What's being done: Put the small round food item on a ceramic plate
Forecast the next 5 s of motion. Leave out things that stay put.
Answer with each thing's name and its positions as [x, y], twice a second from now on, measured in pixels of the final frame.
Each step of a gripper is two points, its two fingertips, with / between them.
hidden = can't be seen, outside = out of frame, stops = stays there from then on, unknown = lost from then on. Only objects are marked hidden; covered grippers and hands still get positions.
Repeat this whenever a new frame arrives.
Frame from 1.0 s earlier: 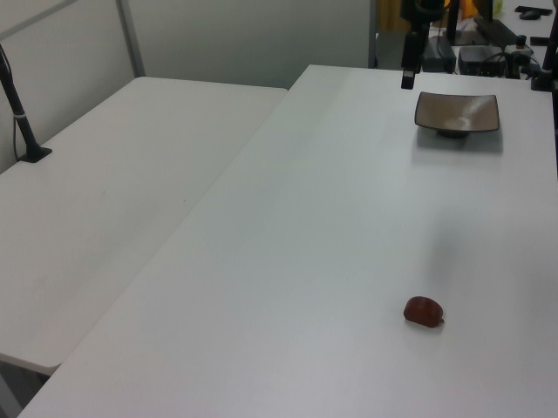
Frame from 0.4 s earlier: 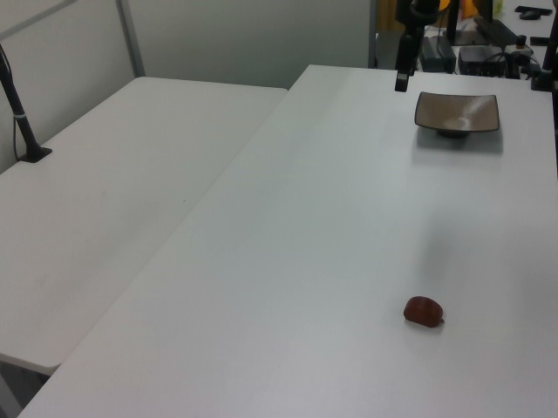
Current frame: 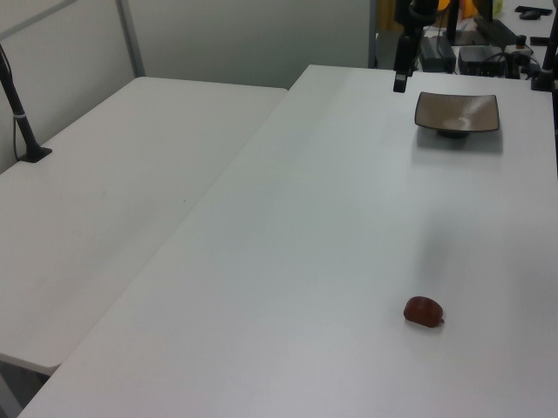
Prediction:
small round reddish-brown food item: [424, 312] [424, 312] [424, 312] [424, 312] [424, 312] [424, 312] [424, 312] [424, 311] [421, 302] [414, 269] [402, 167]
gripper: [405, 77]/[398, 92] [406, 87]/[402, 103] [425, 123]/[427, 144] [447, 179]/[449, 208] [441, 224]/[436, 254] [432, 258]/[422, 286] [434, 285]/[424, 316] [429, 297]/[420, 326] [424, 312]/[422, 319] [416, 274]/[413, 281] [397, 167]/[393, 172]

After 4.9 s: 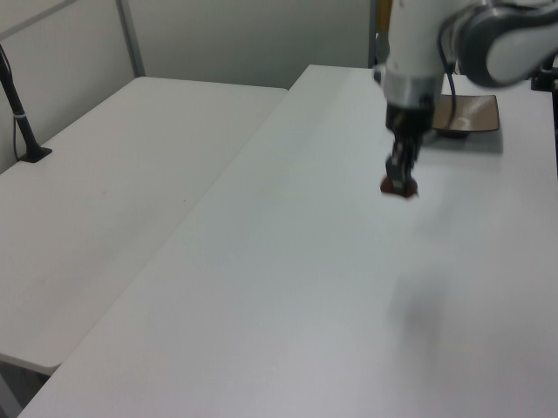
small round reddish-brown food item: [399, 185] [409, 109] [423, 81] [440, 71] [445, 84] [449, 98] [452, 112] [452, 118] stops
gripper: [402, 191]/[398, 196] [410, 110]/[408, 114] [424, 83]/[423, 86] [441, 74]/[441, 77] [447, 86]/[447, 89] [449, 101]/[449, 105] [455, 114]/[456, 118] [454, 115]/[456, 126] [449, 86]/[450, 102] [443, 27]/[438, 38] [436, 27]/[430, 36]

